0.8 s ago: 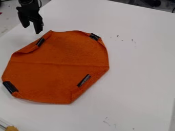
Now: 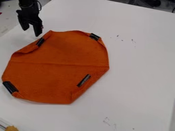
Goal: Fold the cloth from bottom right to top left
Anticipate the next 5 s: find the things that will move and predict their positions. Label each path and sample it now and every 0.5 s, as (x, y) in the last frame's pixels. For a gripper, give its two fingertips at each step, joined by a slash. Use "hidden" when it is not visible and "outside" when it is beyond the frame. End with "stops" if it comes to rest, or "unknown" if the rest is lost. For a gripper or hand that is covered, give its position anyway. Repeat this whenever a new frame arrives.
orange cloth: (57, 67) (57, 67) (57, 67) (57, 67) (57, 67) (57, 67) (57, 67) (57, 67) (57, 68) (54, 66) (52, 62)
black robot gripper: (25, 30)/(37, 36) (29, 22)/(45, 30) (43, 48)/(61, 57) (60, 69)/(78, 78) (64, 70)/(82, 81) (68, 76)/(87, 86) (72, 80)/(90, 88) (78, 82)/(89, 86) (80, 85)/(85, 86) (81, 74)/(84, 75) (67, 61)/(70, 62)

